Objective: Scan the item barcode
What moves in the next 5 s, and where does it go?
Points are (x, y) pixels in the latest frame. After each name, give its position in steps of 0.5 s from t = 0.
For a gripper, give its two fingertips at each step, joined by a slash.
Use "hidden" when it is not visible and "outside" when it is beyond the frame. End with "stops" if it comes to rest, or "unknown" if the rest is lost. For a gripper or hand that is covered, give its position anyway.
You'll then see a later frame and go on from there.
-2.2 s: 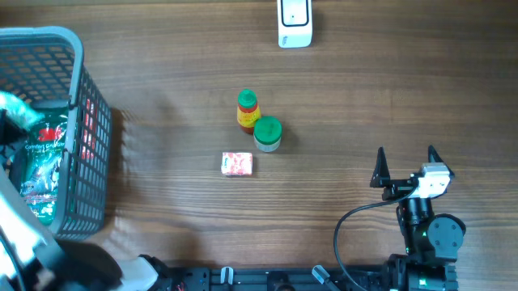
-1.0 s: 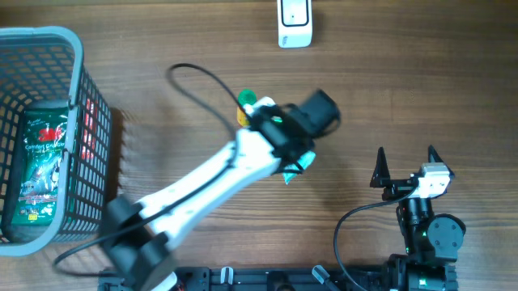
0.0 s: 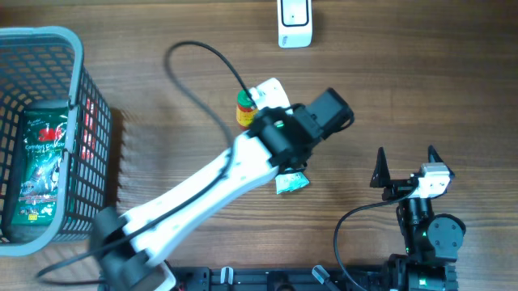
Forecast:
green 3M gloves pack: (40, 166) (40, 166) (40, 166) (41, 166) (45, 166) (49, 166) (46, 164) (10, 87) (77, 85) (204, 91) (287, 103)
robot's left gripper: (271, 131)/(295, 118) (100, 95)/(114, 54) (11, 173)/outside (33, 178)/outside (66, 173)/(35, 157) (72, 169)/(63, 164) (61, 160)/(61, 160) outside (68, 106)/(68, 106) (209, 95)/(209, 95) (295, 107)/(296, 107)

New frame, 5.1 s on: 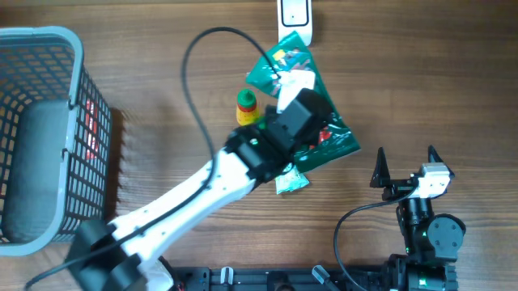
green 3M gloves pack: (303, 105) (344, 135) (377, 158) stops
red coffee stick sachet: (91, 129) (91, 129) (91, 129) (91, 129) (91, 129) (91, 129) (91, 129) (90, 131) (82, 134) (64, 146) (61, 150)
robot's left gripper: (305, 106)/(305, 106) (330, 132)/(334, 132) (322, 136)/(344, 140) (216, 47)/(257, 41) outside (53, 146)/(12, 122) (80, 129)/(45, 108) (103, 133)/(74, 114) (87, 128)/(87, 127) (57, 136)/(57, 136) (13, 125)/(13, 125)

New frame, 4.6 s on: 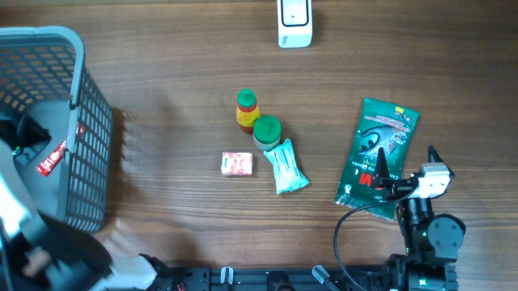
red coffee stick sachet: (61, 150) (61, 150) (61, 150) (61, 150) (61, 150) (61, 150) (61, 150) (62, 150) (64, 152) (54, 154) (30, 145)
robot's left gripper: (38, 130)/(38, 130) (11, 130)/(11, 130) (43, 121)/(43, 121) (81, 109)/(81, 109) (39, 139)/outside (57, 148)/(43, 131) (74, 148)/(64, 131) (82, 162)/(62, 149) (75, 147)/(75, 147) (68, 151)/(68, 151) (37, 141)/(37, 141)

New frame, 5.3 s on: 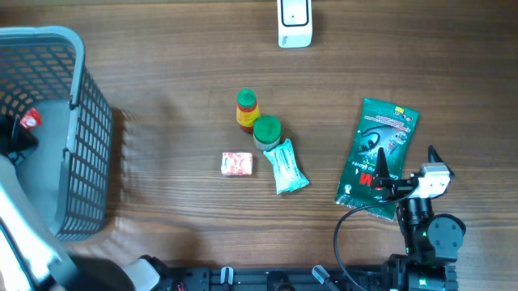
red coffee stick sachet: (14, 134) (52, 106) (180, 98) hidden hidden hidden (301, 145) stops
robot's left gripper: (14, 131)/(14, 131) (52, 95)/(52, 95) (197, 105)/(197, 105) (287, 128)/(287, 128) (302, 140)/(302, 140) (297, 115)/(339, 111) (274, 9)/(343, 8) outside/(289, 5) (38, 48)/(109, 31) outside/(34, 126) outside

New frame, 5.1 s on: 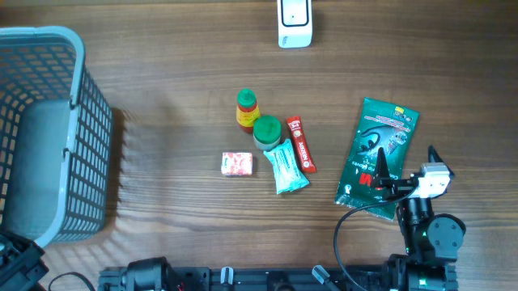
light teal wipes packet: (286, 167) (286, 167) (286, 167) (286, 167) (286, 167) (286, 167) (286, 167) (290, 167) (301, 168) (311, 169) (311, 169)
red coffee stick sachet: (301, 145) (301, 145) (301, 145) (301, 145) (301, 145) hidden (301, 145) (301, 145) (309, 143) (317, 140) (319, 139)
robot's left gripper: outside outside outside outside (17, 229)/(21, 220) (55, 218)/(65, 193) (66, 224)/(78, 195) (66, 225)/(79, 195) (68, 226)/(81, 196) (66, 222)/(77, 193) (85, 195)/(99, 169)
robot's right gripper: (381, 148)/(427, 146) (366, 153)/(390, 151) (364, 156)/(376, 159) (375, 111)/(399, 137) (357, 122)/(382, 148) (301, 138)/(337, 141) (264, 158)/(299, 145) (281, 166)/(304, 158) (306, 166)/(327, 162) (300, 164)/(322, 160) (309, 169)/(323, 167)

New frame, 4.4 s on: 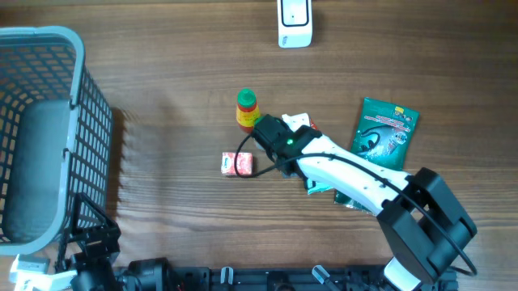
light teal wipes packet: (311, 169) (311, 169) (310, 171) (299, 178) (255, 179) (237, 171) (232, 162) (230, 155) (249, 128) (283, 90) hidden
robot's left gripper: (68, 226)/(80, 196) (80, 196)/(94, 171) (89, 194)/(104, 167) (89, 194)/(104, 167) (94, 178)/(121, 159) (129, 161)/(156, 148) (143, 157)/(183, 158) (143, 164)/(184, 164) stops
robot's right gripper: (298, 161)/(321, 156) (308, 168)/(322, 165) (312, 170)/(315, 169) (290, 182)/(291, 182) (253, 183)/(254, 182) (240, 170)/(239, 169) (234, 161)/(234, 161) (234, 160)/(234, 160) (241, 130)/(242, 129) (289, 97)/(291, 97) (296, 49)/(298, 49)

